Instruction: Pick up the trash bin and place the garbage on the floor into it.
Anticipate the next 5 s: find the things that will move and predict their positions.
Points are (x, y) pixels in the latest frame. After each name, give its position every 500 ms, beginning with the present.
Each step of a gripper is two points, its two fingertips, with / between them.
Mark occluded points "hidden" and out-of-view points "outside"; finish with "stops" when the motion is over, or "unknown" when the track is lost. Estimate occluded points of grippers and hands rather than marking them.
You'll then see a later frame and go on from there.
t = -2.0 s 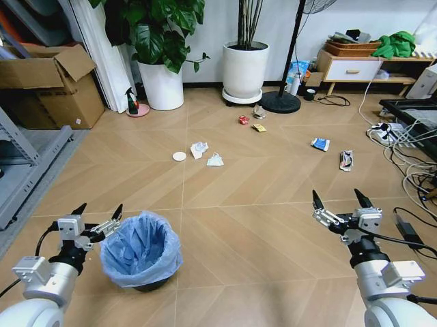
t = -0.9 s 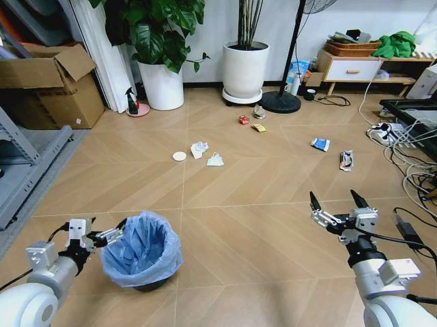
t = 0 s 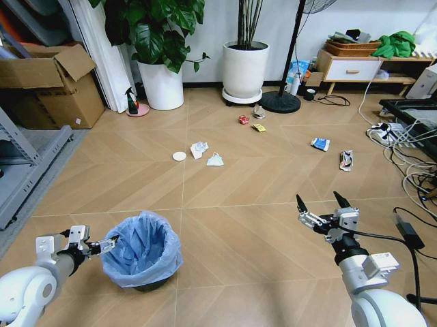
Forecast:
trash bin with blue liner: (141, 251) (141, 251) (141, 251) (136, 252) (139, 248) (138, 244) (140, 232) (143, 231) (146, 229) (148, 229) (150, 229)
light blue face mask: (215, 161) (215, 161) (215, 161) (215, 161) (215, 161) (215, 161) (215, 161) (215, 161) (215, 166) (219, 175) (226, 188)
crumpled white paper: (199, 150) (199, 150) (199, 150) (199, 150) (198, 150) (199, 150) (199, 150) (199, 150) (198, 155) (201, 163) (206, 175)
round white cup lid: (179, 156) (179, 156) (179, 156) (179, 156) (178, 156) (179, 156) (179, 156) (179, 156) (178, 161) (180, 169) (185, 182)
robot's left gripper: (91, 240)/(117, 238) (96, 244)/(121, 241) (100, 245)/(122, 243) (109, 244)/(119, 244) (114, 246)/(114, 246) (110, 238)/(110, 238) (107, 228)/(107, 228) (111, 227)/(111, 227) (114, 227)/(114, 227) (116, 226)/(116, 226) (119, 226)/(119, 226)
robot's right gripper: (331, 193)/(299, 197) (332, 194)/(300, 198) (334, 195)/(302, 198) (334, 195)/(302, 198) (333, 195)/(301, 198) (338, 193)/(305, 195) (342, 191)/(309, 192) (340, 190)/(308, 192) stops

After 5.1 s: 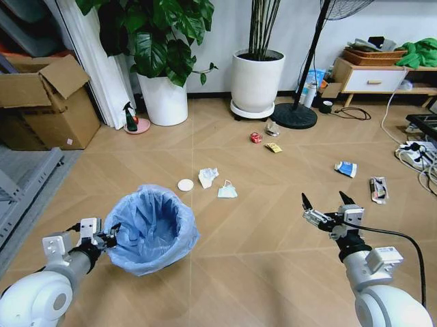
light blue face mask: (227, 191) (241, 211) (261, 233) (278, 254) (278, 255) (278, 255) (278, 256) (278, 256) (278, 256) (276, 243) (267, 215)
crumpled white paper: (208, 177) (219, 195) (236, 214) (250, 232) stops
round white cup lid: (186, 185) (195, 204) (210, 224) (223, 243) stops
robot's right gripper: (337, 192)/(305, 195) (336, 193)/(304, 196) (336, 194)/(303, 196) (334, 196)/(303, 199) (331, 208)/(302, 208) (302, 233)/(281, 234) (297, 243)/(278, 247) (290, 248)/(272, 254) (285, 251)/(275, 254) (281, 254)/(280, 254) (284, 248)/(283, 248)

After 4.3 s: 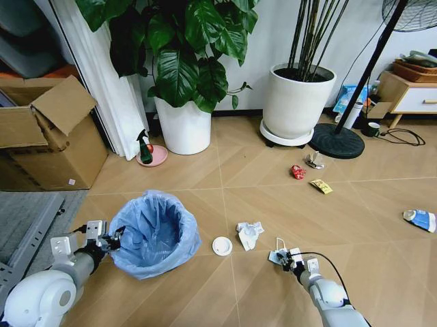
light blue face mask: (279, 255) (270, 226) (262, 197) (241, 170) (171, 182) (145, 210) (150, 237) (156, 252) (157, 252) (159, 254) (160, 255)
robot's right gripper: (282, 253)/(278, 254) (282, 254)/(282, 254) (284, 225)/(284, 225) (245, 170)/(245, 170) (166, 177)/(166, 177) (145, 207)/(143, 210) (148, 204)/(134, 218) (182, 171)/(161, 184) (260, 165)/(239, 170) (275, 208)/(258, 212) (260, 220)/(244, 226)

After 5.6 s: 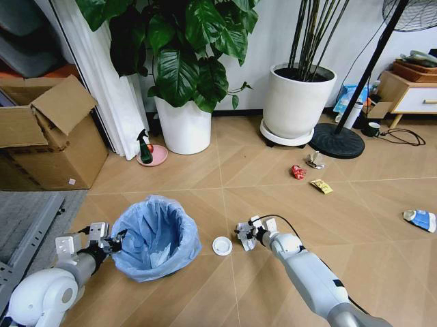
crumpled white paper: (249, 235) (248, 236) (247, 237) (247, 221) (211, 188) (179, 186) (157, 209) (151, 231) (159, 248) stops
robot's right gripper: (251, 224)/(236, 230) (250, 227)/(238, 233) (245, 232)/(243, 233) (247, 232)/(247, 232) (226, 174)/(226, 174) (151, 178)/(151, 178) (142, 208)/(140, 211) (148, 208)/(136, 221) (177, 170)/(156, 184) (243, 183)/(226, 194) (246, 230)/(231, 241)

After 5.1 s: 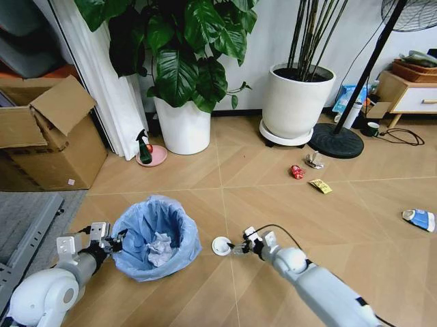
round white cup lid: (222, 246) (222, 246) (222, 246) (222, 246) (223, 243) (222, 243) (223, 244) (229, 220) (195, 200) (165, 191) (157, 223)
robot's right gripper: (243, 232)/(228, 243) (238, 233)/(223, 244) (235, 231)/(221, 242) (233, 233)/(220, 243) (229, 236)/(220, 242) (226, 240)/(226, 241) (228, 242)/(228, 242) (232, 218)/(232, 218) (219, 167)/(219, 167) (162, 185)/(161, 185) (160, 213)/(158, 216)

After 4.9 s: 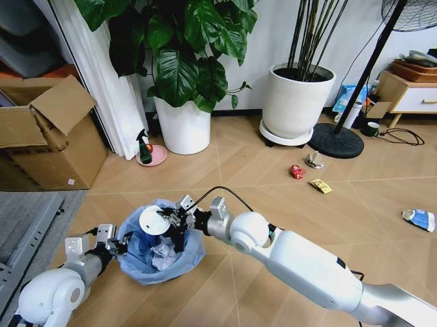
round white cup lid: (155, 220) (167, 236) (169, 238) (169, 238) (169, 238) (169, 238) (170, 239) stops
robot's right gripper: (159, 212)/(159, 212) (161, 209)/(152, 220) (206, 176)/(186, 188) (273, 184)/(251, 190) (309, 196)/(283, 201) (309, 194)/(283, 199) (306, 197)/(280, 201) (304, 199)/(279, 203) (302, 201)/(277, 205) stops

